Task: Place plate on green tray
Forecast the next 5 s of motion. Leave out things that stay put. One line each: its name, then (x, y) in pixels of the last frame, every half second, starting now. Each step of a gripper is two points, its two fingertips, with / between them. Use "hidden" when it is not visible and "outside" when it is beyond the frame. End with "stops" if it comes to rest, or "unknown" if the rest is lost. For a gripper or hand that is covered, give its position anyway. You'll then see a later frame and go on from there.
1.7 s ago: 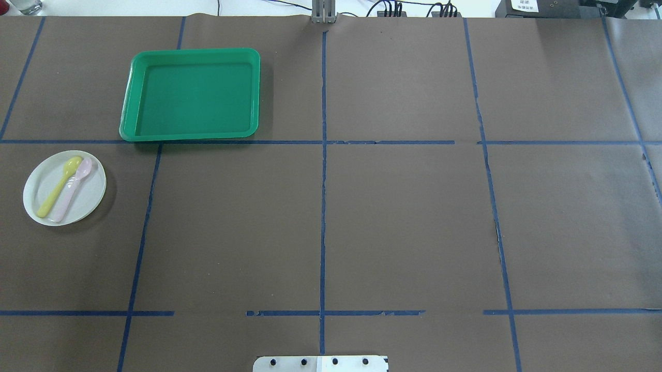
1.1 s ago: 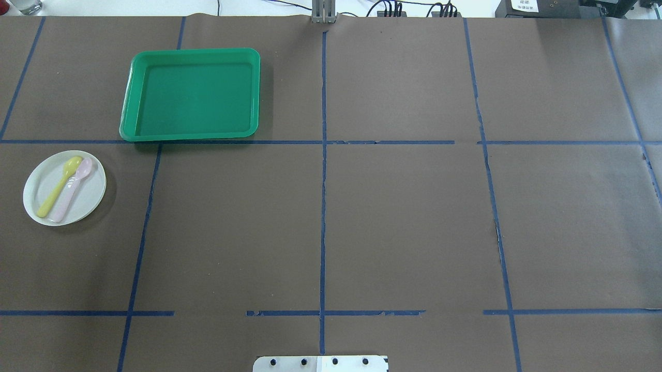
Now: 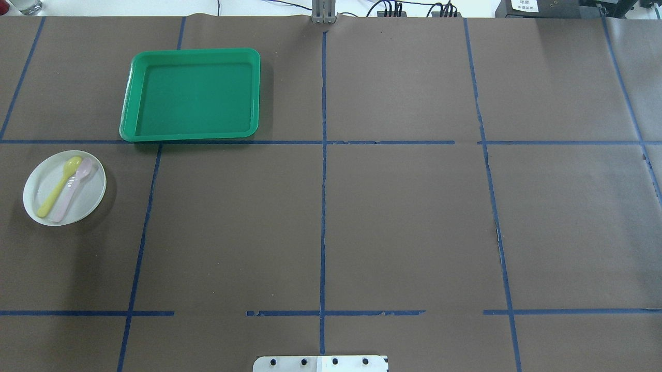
white plate with two spoons: (64, 188) (64, 188) (64, 188) (64, 188) (66, 187) (66, 189) (58, 180) (87, 133) (140, 99) (178, 88) (193, 86)
robot's left gripper: outside outside/(23, 163) (15, 167)/(47, 172) (26, 175)/(50, 179) (38, 178)/(43, 179) (36, 182)/(37, 183) (29, 185)/(29, 185) (44, 145)/(45, 144) (105, 110)/(106, 109) (151, 106)/(152, 105) (166, 106)/(167, 106)

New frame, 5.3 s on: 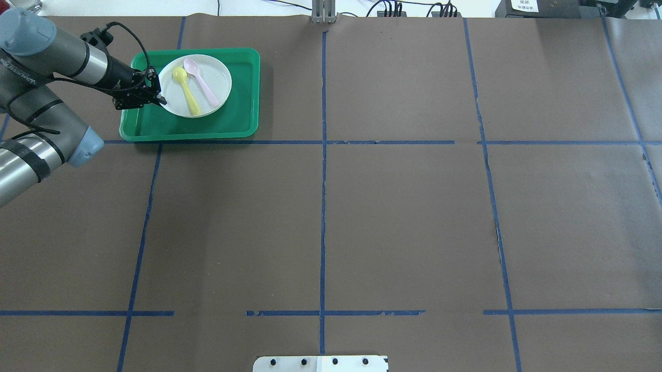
robot's left gripper: (166, 106)/(168, 105) (156, 110)/(175, 95) (132, 100)/(160, 81) (90, 68)/(125, 58) (15, 56)/(57, 64) outside outside outside outside outside outside

